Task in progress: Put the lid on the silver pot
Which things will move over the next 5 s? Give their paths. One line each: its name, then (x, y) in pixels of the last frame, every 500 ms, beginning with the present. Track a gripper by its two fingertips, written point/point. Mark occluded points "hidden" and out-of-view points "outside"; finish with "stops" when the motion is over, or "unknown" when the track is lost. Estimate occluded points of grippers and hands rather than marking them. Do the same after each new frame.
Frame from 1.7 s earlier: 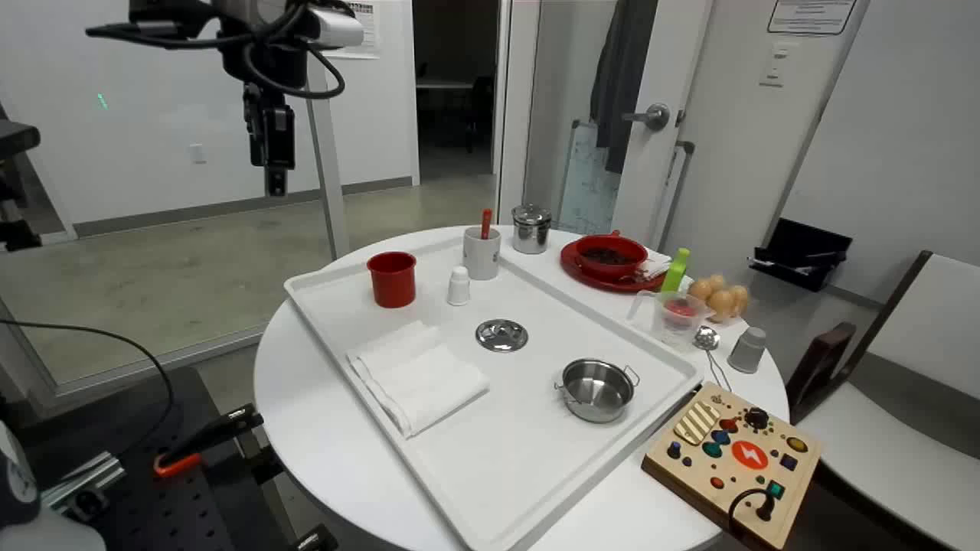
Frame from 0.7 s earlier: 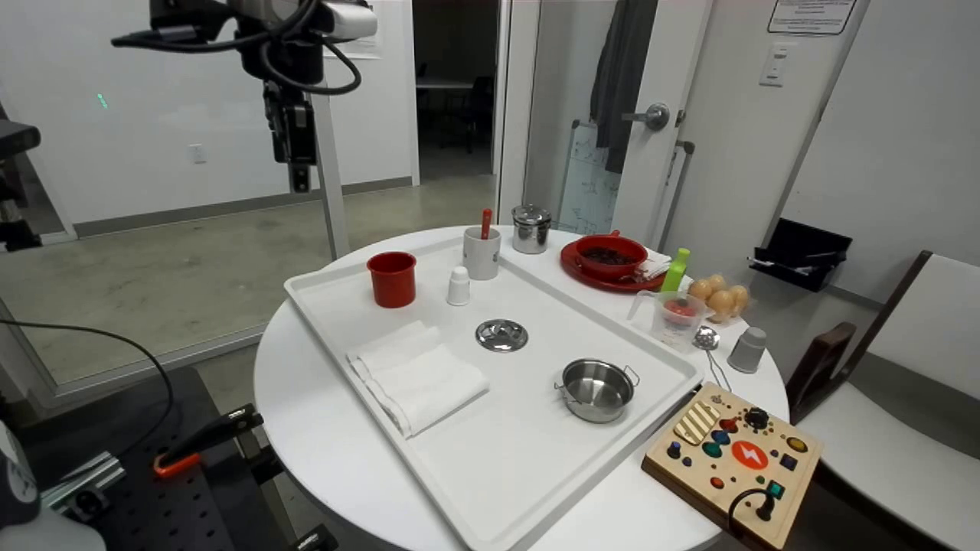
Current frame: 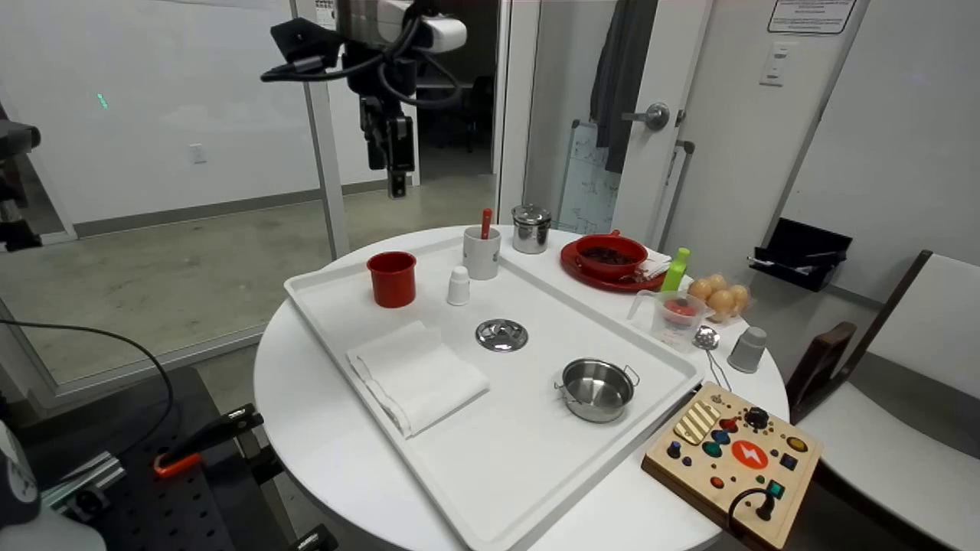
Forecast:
round silver lid: (501, 335) (501, 335) (501, 335) (501, 335) (501, 335) (501, 335) (501, 335) (501, 335) (500, 333) (498, 321) (503, 292)
gripper: (397, 199)/(379, 172) (443, 214)/(423, 188) (438, 235)/(421, 208) (467, 271)/(451, 243) (488, 297)/(472, 269) (502, 309)/(486, 280) (511, 327)/(496, 298) (511, 332)/(497, 306) (507, 331)/(502, 321) (504, 324)/(501, 318) (504, 285)/(501, 280)

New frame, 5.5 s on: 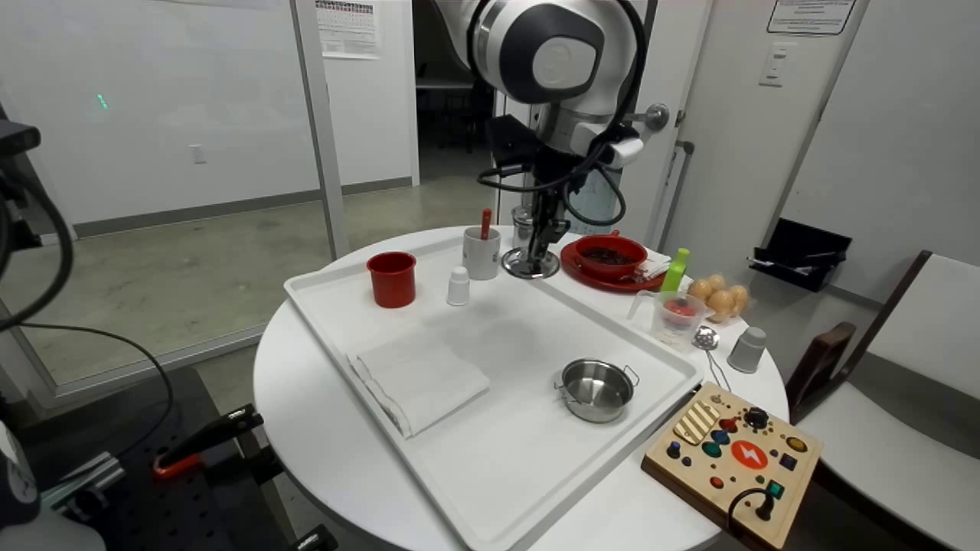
round silver lid: (530, 262) (549, 278) (563, 304) (575, 326) (586, 341) (594, 354) (599, 367) (594, 376) stops
gripper: (537, 260)/(535, 254) (559, 275)/(559, 267) (568, 305)/(568, 297) (582, 329)/(583, 321) (589, 342)/(590, 334) (599, 356)/(601, 347) (606, 368)/(608, 360) (599, 379)/(601, 371) (603, 383)/(605, 374) (599, 385)/(603, 368) (594, 370)/(603, 332)

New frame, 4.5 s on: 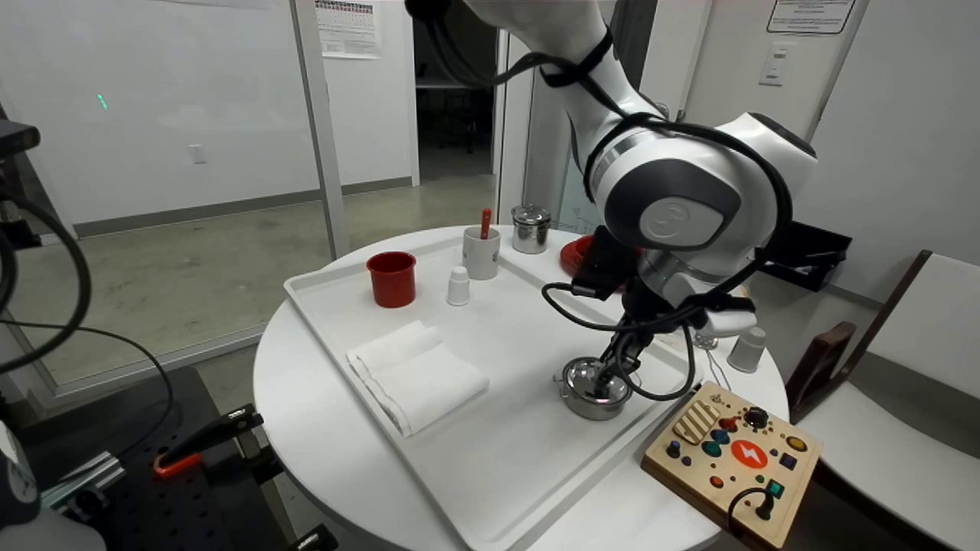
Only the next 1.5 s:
gripper: (600, 384)/(604, 370) (594, 374)/(603, 337) (551, 298)/(547, 261) (492, 242)/(471, 211)

